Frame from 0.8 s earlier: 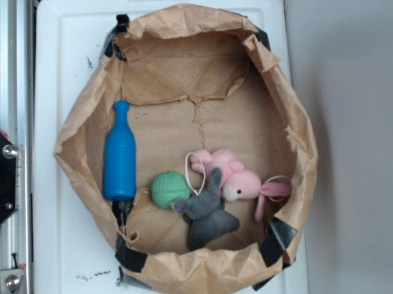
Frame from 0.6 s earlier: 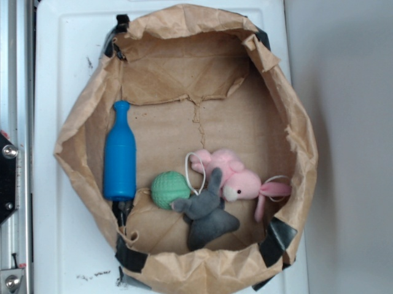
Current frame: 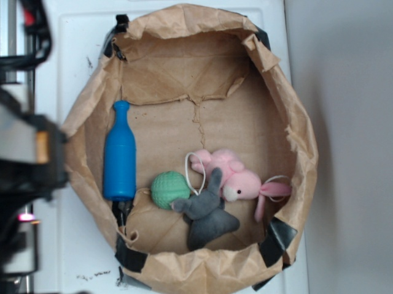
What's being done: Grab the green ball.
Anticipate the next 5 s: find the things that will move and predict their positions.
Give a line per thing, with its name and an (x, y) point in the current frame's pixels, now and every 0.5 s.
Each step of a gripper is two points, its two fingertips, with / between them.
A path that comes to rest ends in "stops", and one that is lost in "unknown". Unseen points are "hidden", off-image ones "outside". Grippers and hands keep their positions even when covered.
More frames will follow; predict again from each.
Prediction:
green textured ball: (170, 190) (170, 190) (170, 190) (170, 190) (170, 192) (171, 194) (171, 195) (166, 201) (162, 211) (160, 218) (160, 219)
black robot gripper: (64, 136)/(66, 179) (191, 119)/(190, 157) (193, 131)/(188, 168) (205, 145)/(192, 180) (201, 154)/(187, 187) (175, 162)/(166, 198) (162, 172)/(155, 209) (176, 175)/(168, 211) (158, 172)/(155, 210) (130, 163)/(129, 202) (121, 162)/(121, 200)

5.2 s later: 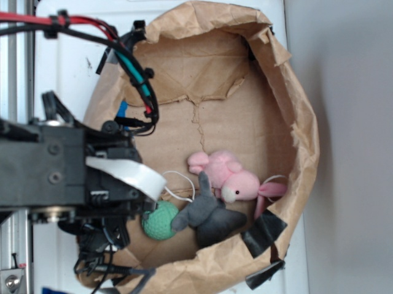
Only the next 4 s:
black robot gripper: (120, 162)/(120, 200) (127, 165)/(127, 203) (163, 181)/(162, 218) (181, 188)/(180, 224) (178, 193)/(179, 229) (177, 207)/(177, 241) (173, 205)/(174, 234) (161, 189)/(162, 217) (147, 184)/(147, 212)

